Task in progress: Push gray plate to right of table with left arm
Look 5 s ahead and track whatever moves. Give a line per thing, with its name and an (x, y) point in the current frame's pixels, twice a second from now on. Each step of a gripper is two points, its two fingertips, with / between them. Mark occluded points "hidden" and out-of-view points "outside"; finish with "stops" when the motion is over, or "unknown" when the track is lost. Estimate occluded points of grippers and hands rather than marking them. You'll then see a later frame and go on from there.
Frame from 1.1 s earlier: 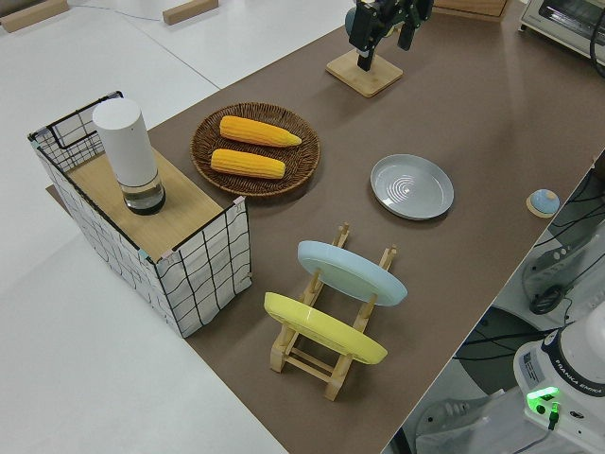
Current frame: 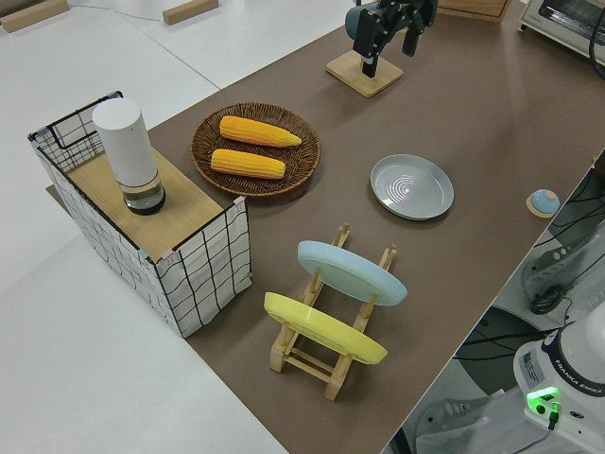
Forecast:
gray plate: (412, 187) (412, 187) (412, 187) (412, 187) (412, 187) (412, 187) (413, 187) (416, 183) (420, 179) (432, 166) (456, 144)
black robot gripper: (369, 77)/(408, 55) (375, 98)/(413, 75) (381, 140)/(416, 117) (387, 182)/(419, 159) (386, 195)/(416, 172) (384, 209)/(413, 185) (384, 219)/(411, 197) (390, 211)/(408, 196) (397, 202)/(406, 194) (412, 187)/(416, 183) (438, 165)/(441, 161)

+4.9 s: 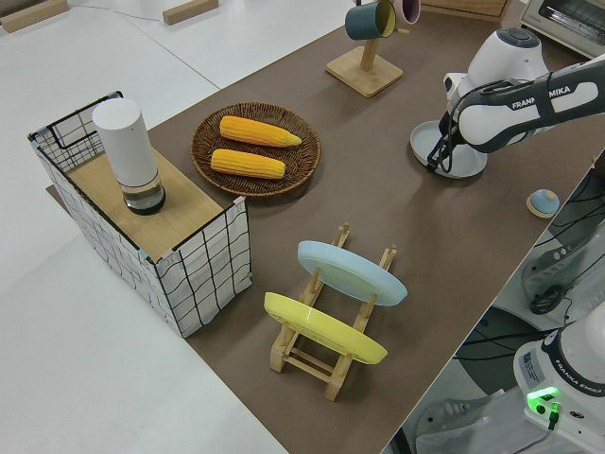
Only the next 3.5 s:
gray plate: (449, 149) (474, 129) (499, 110) (510, 98) (516, 91) stops
black robot gripper: (430, 170)/(434, 166) (458, 149)/(461, 145) (486, 128)/(489, 124) (499, 117)/(502, 113) (504, 112)/(509, 107) (488, 107)/(498, 98) (451, 96)/(469, 81) (426, 89)/(450, 70)

